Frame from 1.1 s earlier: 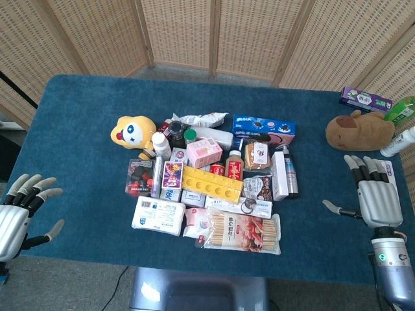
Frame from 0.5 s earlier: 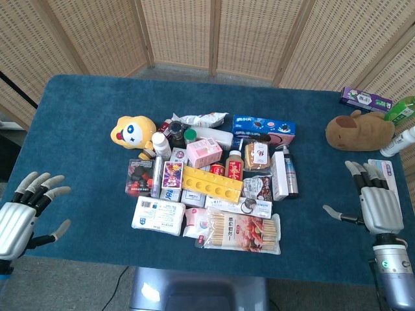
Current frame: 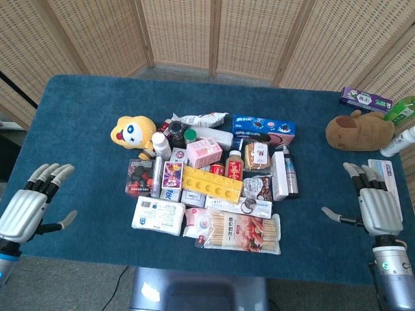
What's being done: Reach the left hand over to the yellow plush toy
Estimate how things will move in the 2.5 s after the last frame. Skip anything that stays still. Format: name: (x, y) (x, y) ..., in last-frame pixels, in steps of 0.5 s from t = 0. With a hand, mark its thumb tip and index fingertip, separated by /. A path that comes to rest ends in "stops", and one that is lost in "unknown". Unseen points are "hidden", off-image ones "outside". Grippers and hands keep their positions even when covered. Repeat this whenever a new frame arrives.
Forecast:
left hand: (76, 211)/(73, 168) (91, 195)/(88, 151) (113, 166)/(112, 125) (130, 153)/(127, 117) (133, 152)/(138, 112) (124, 147)/(127, 113)
right hand: (322, 208)/(344, 163) (324, 208)/(346, 163) (326, 209)/(350, 165) (339, 207)/(368, 165) (350, 209)/(381, 168) (346, 211)/(377, 171)

